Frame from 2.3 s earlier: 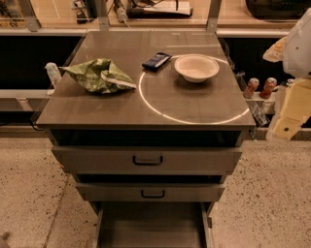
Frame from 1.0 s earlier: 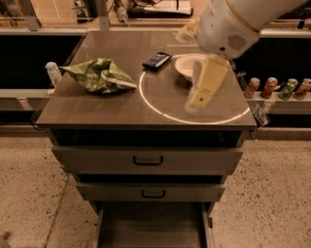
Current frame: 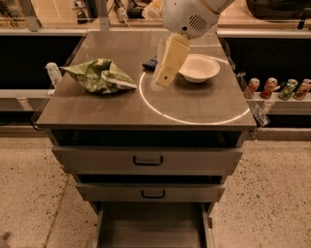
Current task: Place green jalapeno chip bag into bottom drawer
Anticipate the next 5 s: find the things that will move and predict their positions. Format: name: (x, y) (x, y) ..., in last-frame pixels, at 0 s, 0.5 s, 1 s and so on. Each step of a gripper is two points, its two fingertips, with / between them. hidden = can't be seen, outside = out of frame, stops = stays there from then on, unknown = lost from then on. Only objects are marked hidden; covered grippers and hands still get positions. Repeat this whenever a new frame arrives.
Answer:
robot gripper: (157, 88)/(144, 14) (151, 68)/(143, 4) (138, 54)/(134, 0) (117, 61)/(114, 7) (110, 67)/(107, 15) (107, 74)/(105, 27) (101, 82)/(102, 39) (99, 90)/(99, 54) (91, 88)/(97, 62) (94, 82)/(97, 65) (93, 80)/(97, 65)

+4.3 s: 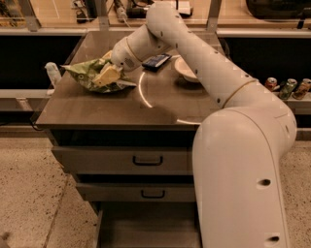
green jalapeno chip bag: (98, 76) (97, 76) (109, 78) (126, 83) (143, 93) (145, 111) (146, 130) (148, 148) (149, 168) (151, 188) (151, 196)
robot gripper: (94, 82)/(98, 65) (93, 81)/(97, 65) (104, 81)/(107, 65) (121, 86)/(125, 68) (139, 96)/(144, 77) (141, 114)/(147, 97) (143, 133)/(149, 117) (144, 151)/(151, 137) (145, 169)/(152, 157) (146, 188)/(153, 178) (146, 195)/(153, 186)

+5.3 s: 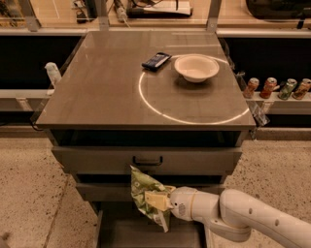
green jalapeno chip bag: (151, 198) (150, 207) (150, 210) (146, 213) (147, 216) (149, 219) (152, 222) (153, 223) (153, 223) stops
robot gripper: (145, 197)/(153, 188) (145, 205)/(152, 198) (145, 207)/(152, 201) (141, 210)/(147, 203) (142, 213)/(147, 206) (145, 217)/(150, 211) (147, 217)/(152, 212) (149, 217)/(153, 212) (149, 217)/(153, 212) (148, 218)/(151, 212) (147, 219)/(150, 213)

